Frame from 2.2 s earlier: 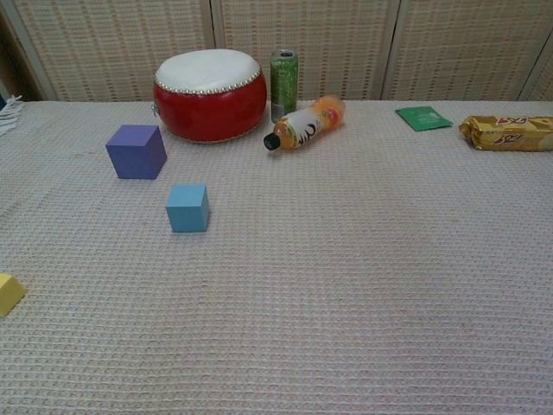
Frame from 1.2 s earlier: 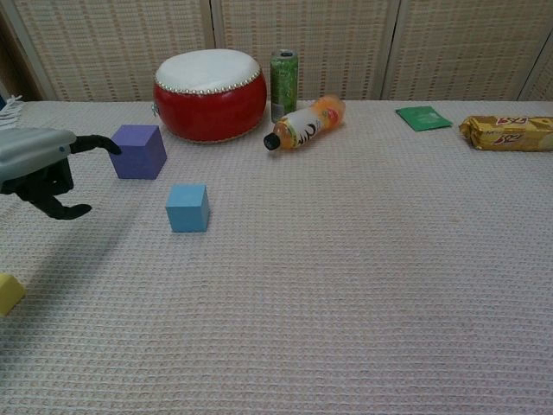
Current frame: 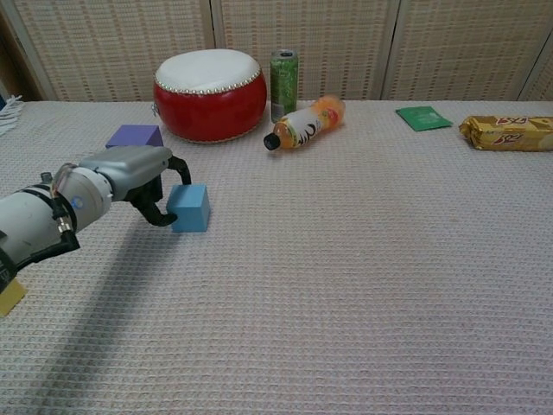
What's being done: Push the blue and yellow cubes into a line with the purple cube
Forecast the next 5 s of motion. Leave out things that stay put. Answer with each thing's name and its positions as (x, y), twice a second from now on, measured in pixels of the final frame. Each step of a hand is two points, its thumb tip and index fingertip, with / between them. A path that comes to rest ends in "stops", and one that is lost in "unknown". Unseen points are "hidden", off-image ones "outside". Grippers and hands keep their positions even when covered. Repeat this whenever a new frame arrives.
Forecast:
light blue cube: (188, 207) (154, 180) (131, 185) (125, 184) (123, 183) (123, 183) (123, 183) (123, 183) (124, 180) (125, 176) (125, 176)
left robot hand: (175, 217)/(188, 185) (140, 189)/(153, 158) (116, 192)/(133, 163) (111, 190)/(131, 161) (110, 187)/(134, 153) (97, 209)/(120, 178) (80, 247)/(113, 214) (83, 237)/(119, 207) (88, 221)/(123, 196) (91, 217)/(124, 191) (69, 239)/(107, 203)

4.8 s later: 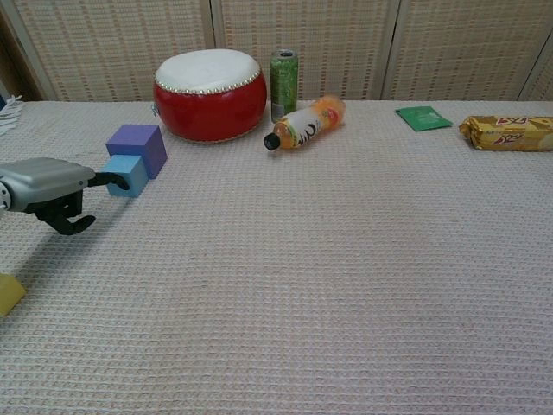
yellow cube: (6, 294) (6, 294) (4, 296) (2, 295) (2, 293) (1, 293) (1, 286) (22, 260) (80, 213) (102, 200) (105, 202)
left robot hand: (94, 218)/(127, 188) (32, 270)/(76, 224) (3, 302)/(44, 253) (0, 308)/(26, 262) (0, 306)/(22, 262) (0, 309)/(8, 280) (0, 306)/(7, 277) (17, 279)/(39, 251) (77, 227)/(98, 209) (100, 212)/(118, 197) (106, 213)/(125, 196)

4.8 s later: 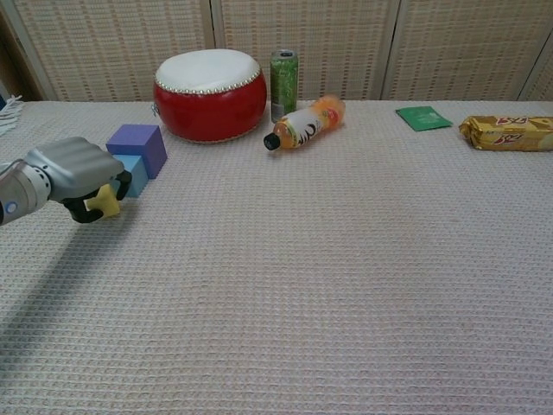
left robot hand: (102, 213)/(118, 199) (112, 213)/(135, 193) (67, 222)/(92, 198) (53, 234)/(81, 206) (57, 231)/(87, 201) (61, 229)/(92, 197) (64, 229)/(96, 196) (66, 227)/(98, 195) (56, 220)/(85, 190) (64, 244)/(95, 214) (69, 247)/(104, 212)

